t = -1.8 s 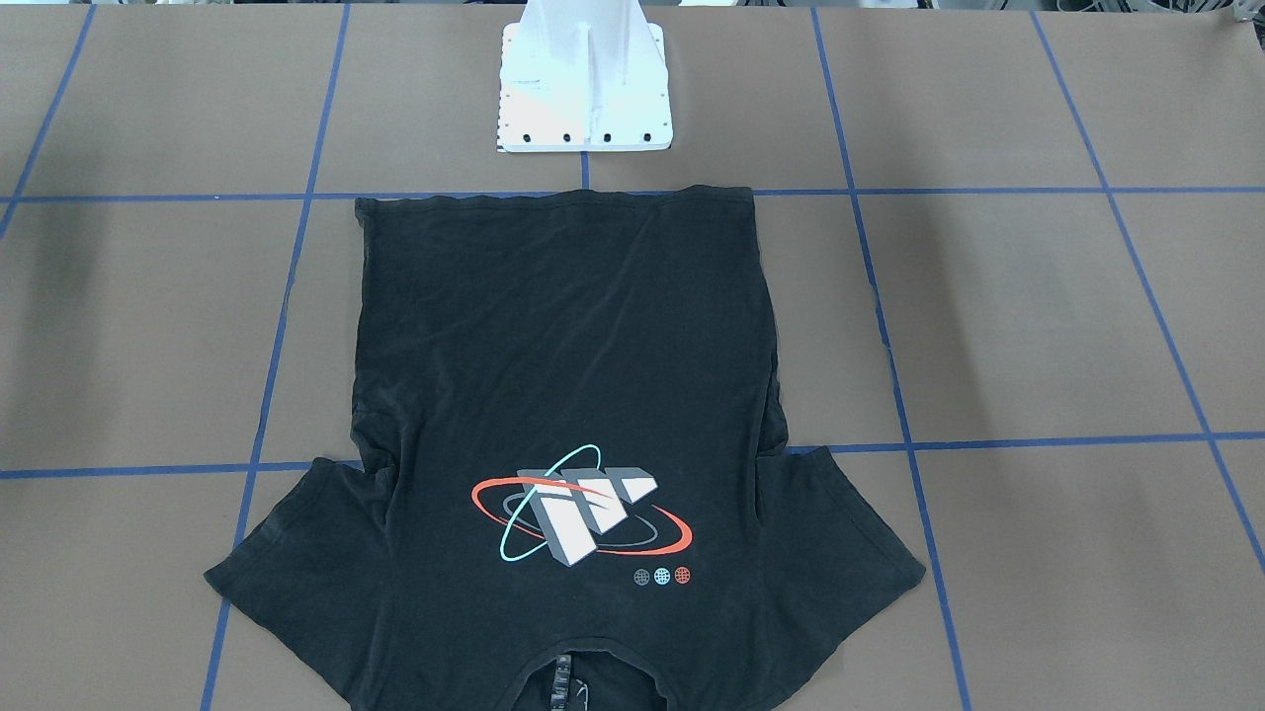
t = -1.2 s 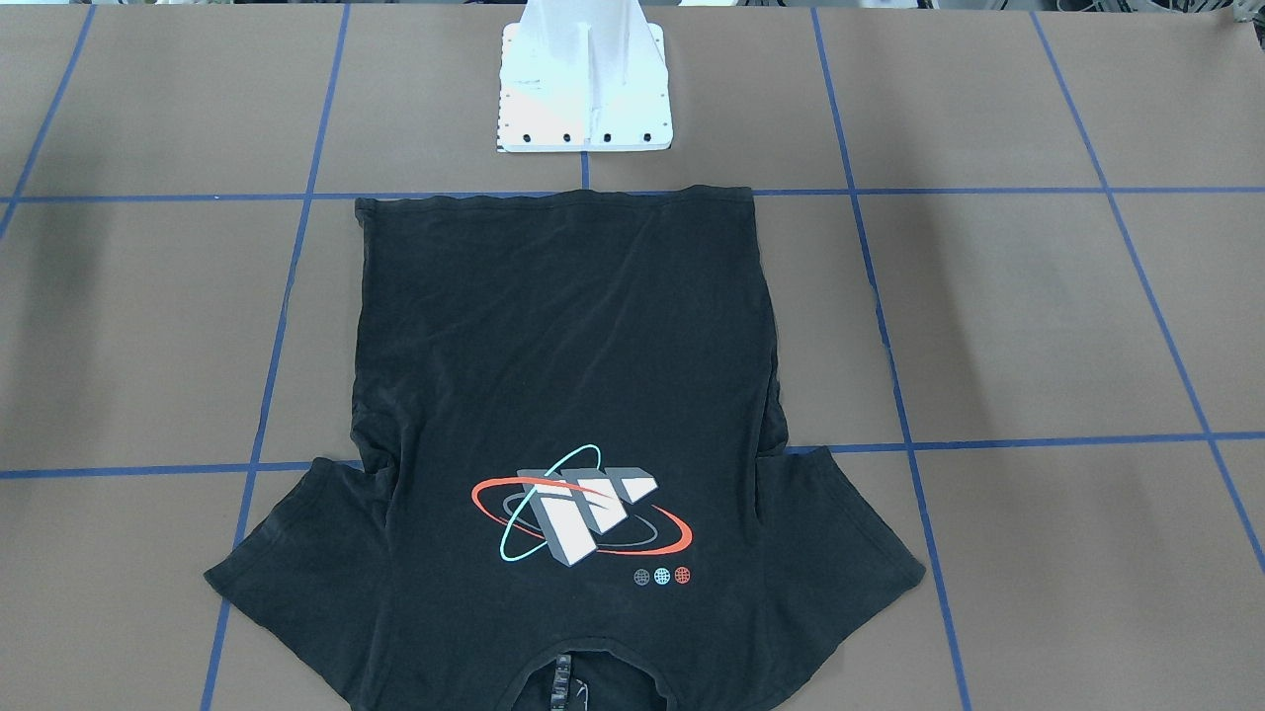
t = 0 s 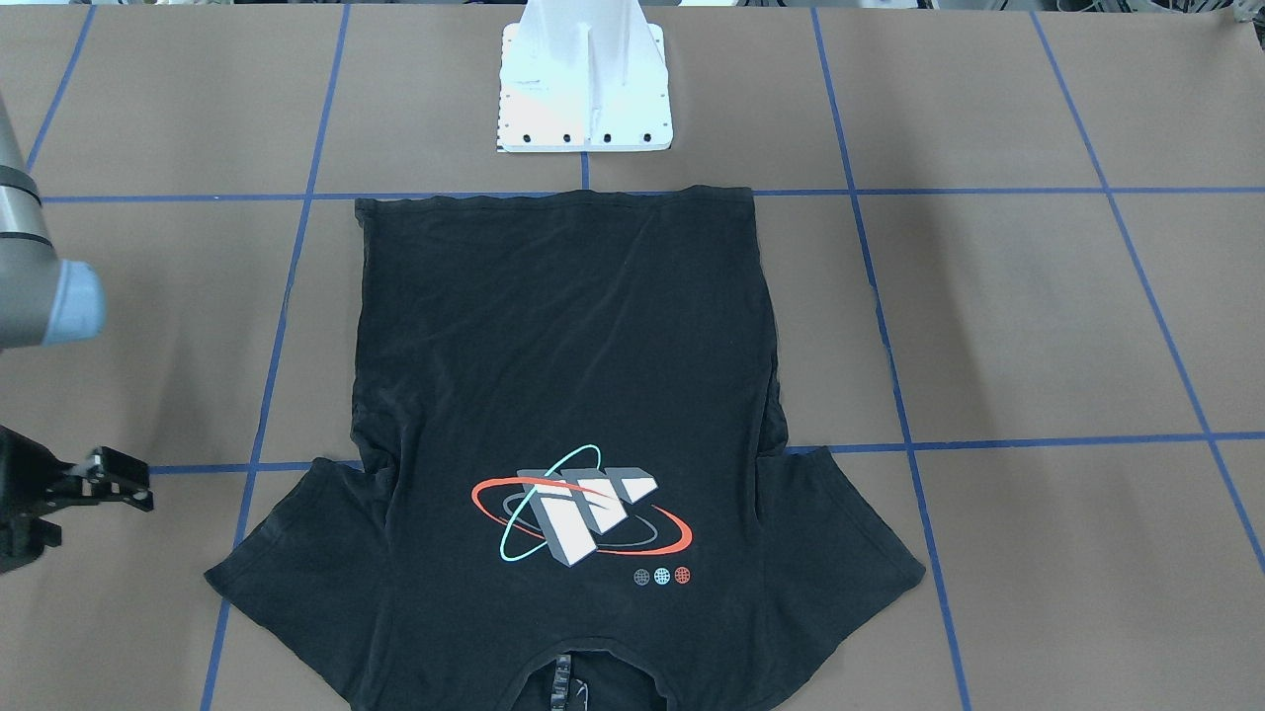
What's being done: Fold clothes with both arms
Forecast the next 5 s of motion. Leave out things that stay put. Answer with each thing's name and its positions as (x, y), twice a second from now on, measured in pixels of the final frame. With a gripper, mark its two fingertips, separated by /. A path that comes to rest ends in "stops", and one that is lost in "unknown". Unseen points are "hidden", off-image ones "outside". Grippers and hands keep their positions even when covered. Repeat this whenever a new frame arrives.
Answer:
robot's right gripper: (149, 506)/(64, 538) (233, 551)/(146, 584) (228, 564)/(141, 592) (243, 574)/(165, 598) (243, 570)/(167, 592) (241, 563)/(172, 582) (223, 572)/(201, 578) (223, 582)/(223, 582) (308, 544)/(307, 544) (439, 542)/(438, 543) (485, 545)/(485, 545)

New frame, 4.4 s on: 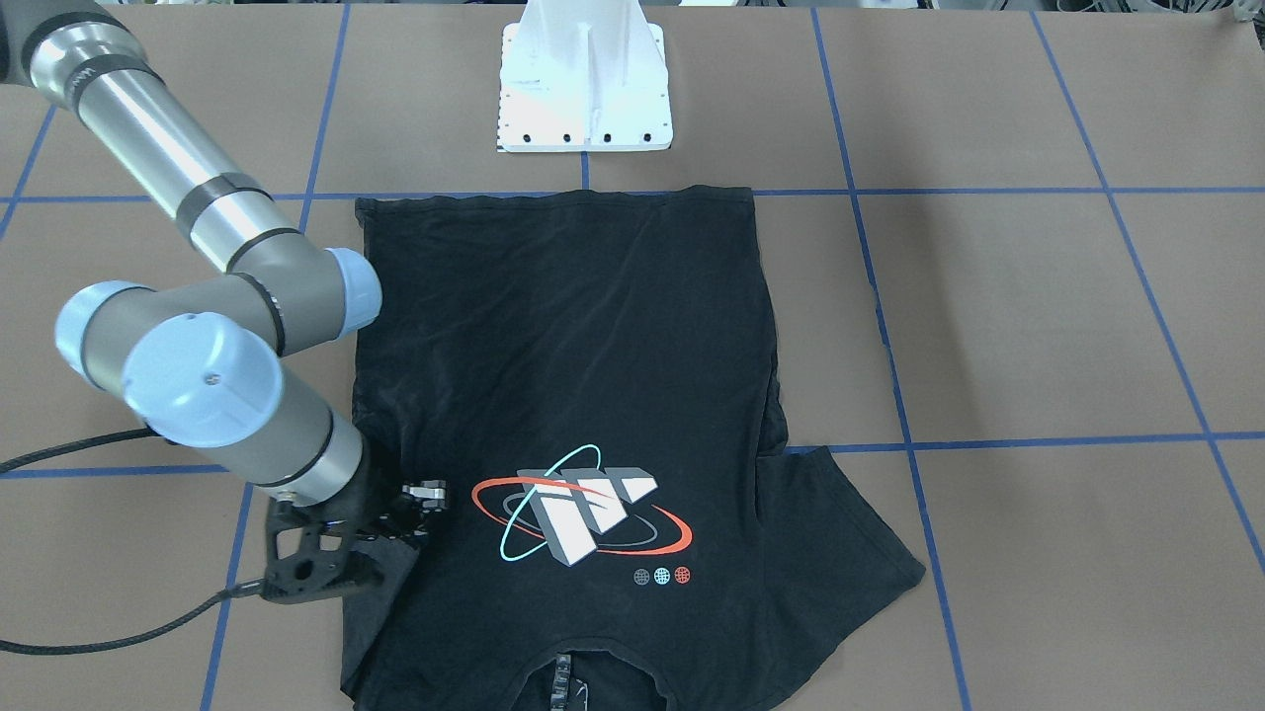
robot's left gripper: outside outside outside (1246, 322)/(1174, 290) (1098, 393)/(1032, 359) (1019, 498)/(949, 470) (966, 528)/(902, 505) (951, 546)/(897, 529) (942, 565)/(899, 553) (939, 573)/(902, 562) (934, 577)/(900, 568)
robot's right gripper: (421, 539)/(421, 539) (483, 545)/(483, 545) (497, 544)/(485, 546) (517, 497)/(449, 504) (446, 433)/(368, 437) (375, 363)/(300, 369) (366, 351)/(291, 358) (364, 354)/(288, 361) (362, 355)/(286, 362) stops

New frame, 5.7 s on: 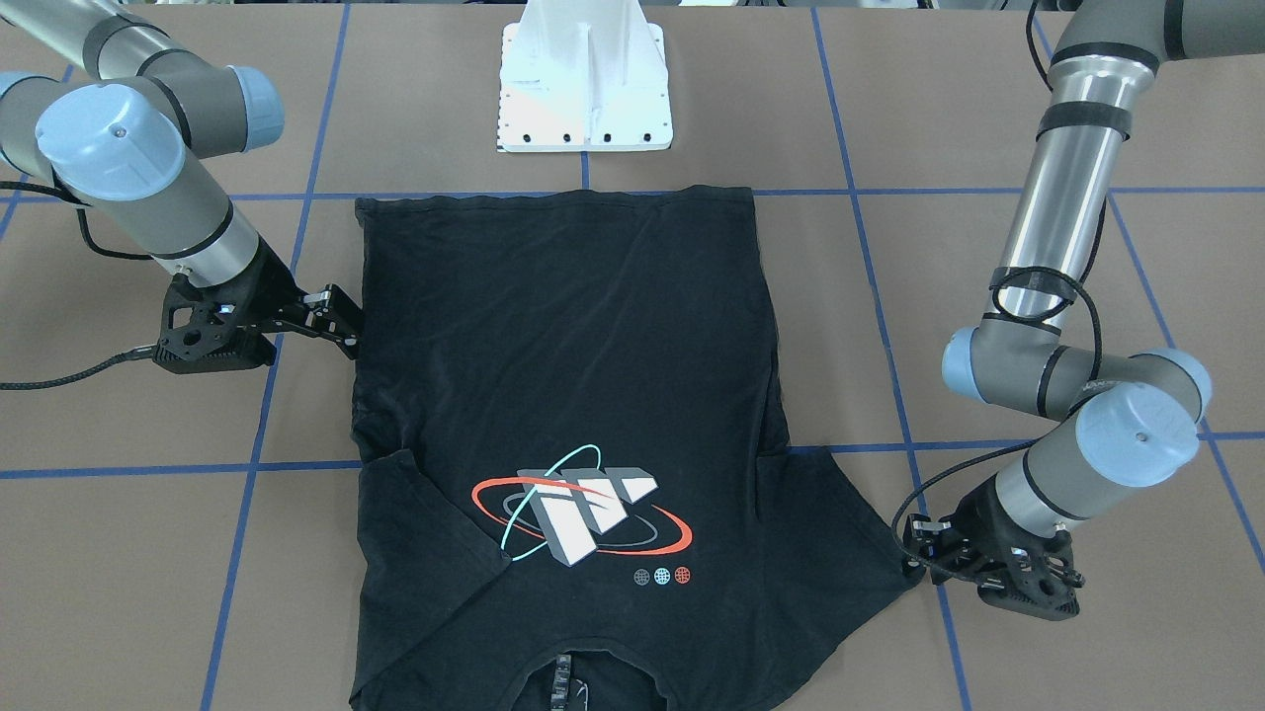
robot's left gripper: (932, 577)/(904, 570) (928, 576)/(910, 571) (915, 574)/(915, 574) (867, 559)/(867, 559) (751, 558)/(751, 558) (727, 579)/(727, 579) (705, 555)/(657, 555) (730, 479)/(655, 467) (783, 380)/(717, 359) (821, 319)/(759, 293) (819, 308)/(756, 279)
robot's right gripper: (353, 354)/(277, 360) (352, 355)/(276, 360) (354, 354)/(279, 359) (359, 348)/(283, 355) (362, 342)/(287, 350) (362, 343)/(286, 351) (362, 343)/(286, 350) (376, 333)/(305, 328) (415, 280)/(362, 256) (405, 233)/(359, 208) (375, 218)/(335, 198)

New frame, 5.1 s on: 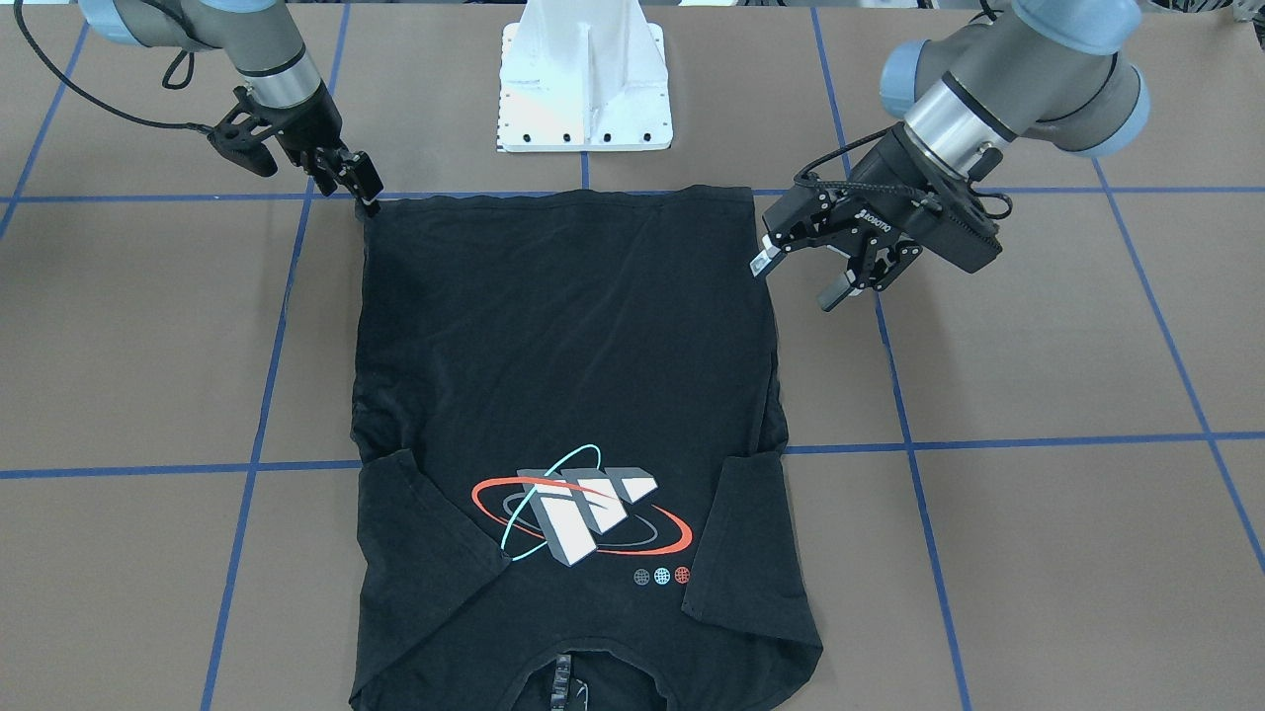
robot's left gripper: (818, 307)/(756, 278) (819, 304)/(757, 274) (822, 301)/(760, 271) (825, 296)/(763, 266) (829, 290)/(767, 259) (819, 239)/(764, 212) (787, 198)/(736, 184) (775, 202)/(724, 200) (771, 209)/(725, 211) (761, 199)/(720, 203) (757, 198)/(722, 202)
robot's right gripper: (374, 216)/(335, 197) (383, 213)/(345, 197) (382, 214)/(344, 198) (371, 212)/(360, 207) (369, 201)/(368, 201) (373, 174)/(371, 174) stops

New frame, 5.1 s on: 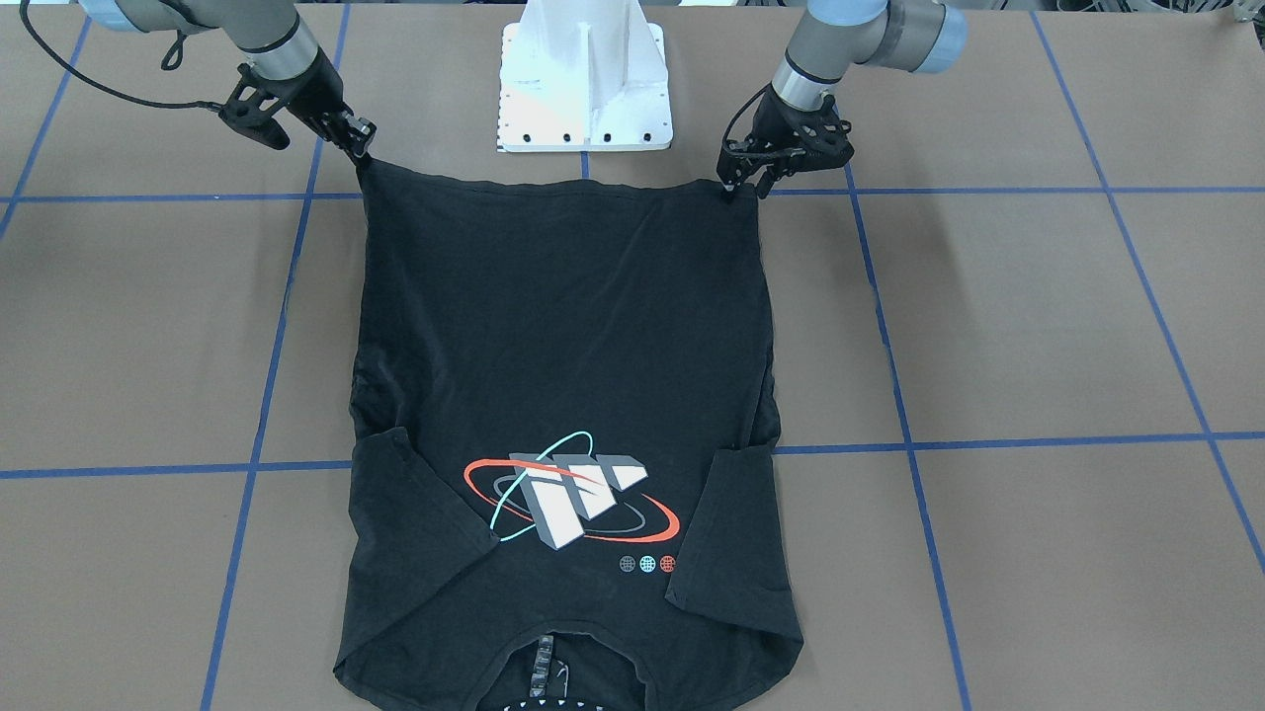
black printed T-shirt: (565, 450) (565, 450) (565, 450) (565, 450) (565, 450) (565, 449) (555, 422) (546, 400) (548, 426) (550, 453) (552, 476)
robot's left gripper: (756, 199)/(723, 203) (756, 199)/(727, 203) (767, 196)/(738, 201) (761, 190)/(733, 195) (754, 191)/(737, 194) (741, 181)/(740, 181) (743, 143)/(743, 143) (728, 105)/(727, 105) (709, 98)/(708, 97) (761, 205)/(761, 205) (781, 314)/(780, 314)
robot's right gripper: (366, 167)/(365, 167) (367, 167)/(366, 167) (367, 167)/(365, 167) (365, 168)/(364, 168) (364, 168)/(363, 167) (364, 168)/(363, 167) (347, 159)/(346, 158) (317, 130)/(316, 130) (302, 154)/(301, 154) (303, 235)/(302, 234) (283, 346)/(282, 345)

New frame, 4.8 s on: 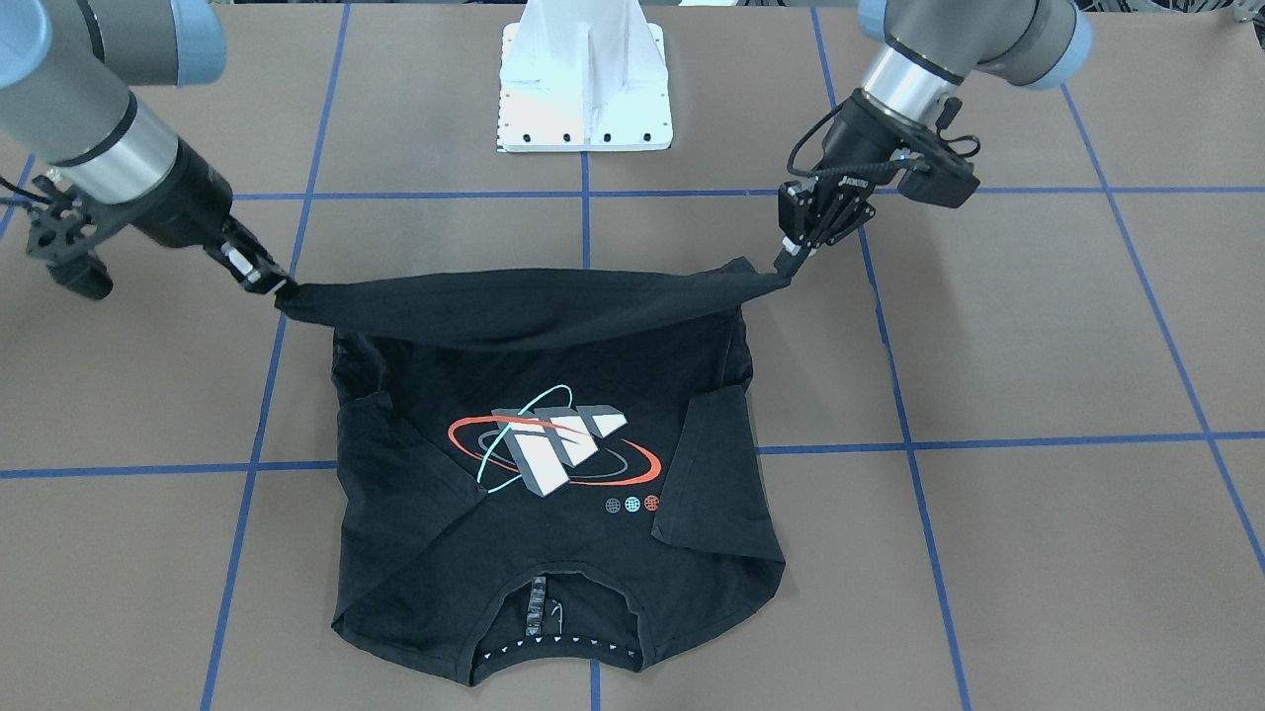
black printed T-shirt: (551, 470) (553, 486) (556, 500) stops
robot's left gripper: (781, 273)/(781, 273) (793, 402)/(792, 402) (831, 502)/(831, 502) (845, 544)/(843, 545) (865, 547)/(833, 558) (864, 545)/(832, 555) (865, 543)/(833, 554) (866, 542)/(834, 553) stops
robot's right gripper: (293, 296)/(292, 295) (263, 437)/(262, 436) (257, 521)/(256, 520) (288, 553)/(287, 551) (315, 575)/(288, 546) (327, 496)/(297, 456) (334, 408)/(312, 378) (350, 379)/(328, 352) (351, 377)/(330, 351) (350, 373)/(337, 358) (349, 359)/(348, 359)

